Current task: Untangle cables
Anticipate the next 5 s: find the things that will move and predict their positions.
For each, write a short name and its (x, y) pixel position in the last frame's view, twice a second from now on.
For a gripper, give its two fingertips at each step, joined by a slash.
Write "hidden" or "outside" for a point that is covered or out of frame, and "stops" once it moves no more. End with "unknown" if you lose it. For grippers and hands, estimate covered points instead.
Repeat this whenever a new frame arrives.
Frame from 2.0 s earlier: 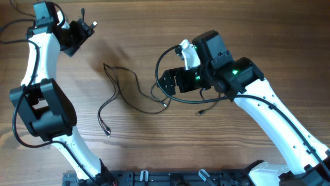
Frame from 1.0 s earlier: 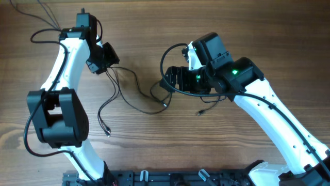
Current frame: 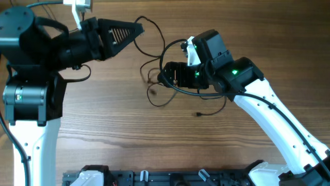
thin black cable: (151, 56) (135, 44) (126, 38) (125, 41) (124, 41) (127, 44) (135, 61) (122, 83) (114, 87) (116, 99) (116, 103)
black USB cable: (187, 92) (179, 89) (174, 86) (173, 85) (173, 85) (177, 85) (199, 96) (209, 100) (207, 97) stops
robot's left gripper: (141, 28)/(141, 28) (117, 3)/(117, 3) outside outside outside outside (87, 20)/(87, 20) (32, 88)/(32, 88) (52, 49)/(52, 49) (52, 109)/(61, 87) (90, 85)/(115, 73)
robot's right gripper: (159, 78)/(182, 79) (178, 78)/(199, 79) (151, 80)/(171, 75) (143, 64)/(160, 58) (140, 52)/(149, 51) (144, 54)/(145, 54) (229, 67)/(229, 67) (230, 62)/(248, 77) (212, 60)/(232, 74) (210, 61)/(230, 73) (207, 60)/(227, 73)

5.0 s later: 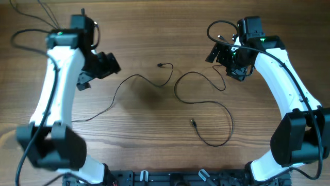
thin black cable: (116, 103) (118, 102) (120, 93) (125, 73) (126, 73) (126, 75) (126, 75) (129, 77) (132, 79) (127, 70) (110, 46)
robot's left gripper: (90, 85)/(115, 73) (110, 96)/(129, 92) (124, 55)/(124, 55) outside (87, 14)/(95, 9) (123, 45)/(139, 40) (129, 59)/(139, 57) (134, 66)/(134, 66) (130, 71)/(141, 69) (135, 49)/(135, 49) outside
robot's right gripper: (207, 60)/(227, 73) (207, 60)/(227, 73) (206, 60)/(226, 73) (198, 62)/(218, 73) (198, 62)/(218, 73) (198, 63)/(218, 74) (198, 61)/(218, 72) (198, 61)/(218, 72) (196, 62)/(216, 73) stops

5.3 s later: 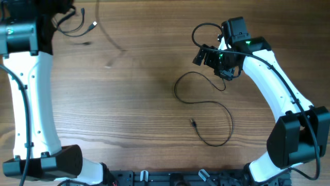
thin black cable: (99, 31) (90, 32) (81, 41) (76, 48) (73, 48) (55, 48) (45, 49) stops
robot's left gripper: outside outside outside (42, 24)/(58, 10) (62, 32)/(62, 32) (5, 24)/(5, 24) (3, 47)/(14, 23) (35, 30)/(48, 15) (61, 43)/(61, 43) (37, 63)/(37, 63) (45, 42)/(45, 42)
robot's right gripper: (194, 61)/(215, 72) (194, 60)/(214, 71) (193, 61)/(214, 71) (193, 61)/(214, 72) (194, 63)/(214, 74) (194, 63)/(214, 75) (194, 64)/(215, 75) (182, 68)/(204, 76) (183, 69)/(205, 77) (183, 69)/(205, 78) (182, 67)/(204, 75)

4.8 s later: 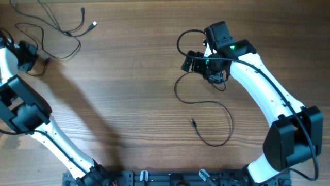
thin black cable: (46, 49) (46, 49) (47, 49) (46, 53) (44, 57) (42, 61) (41, 62) (40, 62) stops
robot's left gripper: (38, 54)/(38, 54) (71, 46)/(71, 46) (64, 64)/(64, 64) (44, 61)/(44, 61) (44, 81)/(44, 81) (12, 65)/(12, 65) (15, 59)/(15, 59) (29, 85)/(29, 85) (14, 75)/(14, 75) outside (98, 52)/(105, 40)
robot's right gripper: (183, 68)/(205, 77) (183, 68)/(204, 76) (183, 69)/(205, 77) (183, 68)/(204, 76) (183, 68)/(205, 77) (185, 71)/(207, 79) (184, 69)/(206, 77) (184, 69)/(206, 78) (185, 70)/(207, 79) (185, 71)/(207, 80) (207, 72)/(232, 83)

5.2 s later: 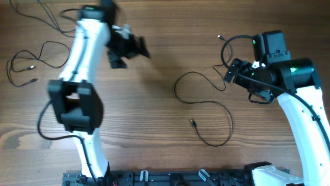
black USB cable: (207, 97) (207, 97) (207, 97) (206, 100) (206, 101) (207, 100) (209, 98) (214, 94) (216, 93) stops
robot's left gripper: (128, 67)/(150, 58) (140, 95)/(163, 92) (143, 93)/(166, 89) (152, 92)/(175, 88) (171, 79)/(190, 79) (186, 85)/(203, 95) (197, 67)/(212, 85) (196, 46)/(217, 53) (195, 49)/(214, 50) (201, 55)/(218, 64) (213, 47)/(218, 51)
robot's right gripper: (229, 75)/(255, 88) (224, 73)/(250, 82) (212, 80)/(233, 84) (212, 84)/(212, 84) (202, 69)/(202, 69) (199, 61)/(199, 61) (199, 43)/(199, 43) (204, 26)/(204, 26) (210, 19)/(210, 19) (213, 15)/(213, 15) (211, 16)/(210, 17)

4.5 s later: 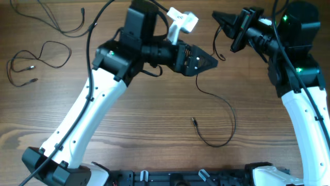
black USB cable: (216, 92) (218, 93) (218, 94) (206, 102) (198, 100) (193, 92) (187, 91) (182, 89) (178, 88) (177, 90) (176, 91)
robot's left gripper: (201, 55)/(216, 64) (212, 47)/(219, 51) (214, 51)/(214, 51) (175, 63)/(175, 63) (158, 43)/(159, 43) (166, 39)/(166, 39) (135, 68)/(139, 52) (137, 82)/(159, 65) (135, 75)/(159, 73) (153, 74)/(167, 76) (161, 77)/(166, 78)
robot's right gripper: (213, 15)/(213, 15) (211, 16)/(211, 17) (211, 21)/(211, 22) (228, 41)/(238, 64) (185, 75)/(206, 72) (169, 68)/(182, 60) (173, 61)/(174, 61) (168, 58)/(168, 58) (174, 53)/(174, 53) (168, 61)/(168, 61) (167, 62)/(167, 62)

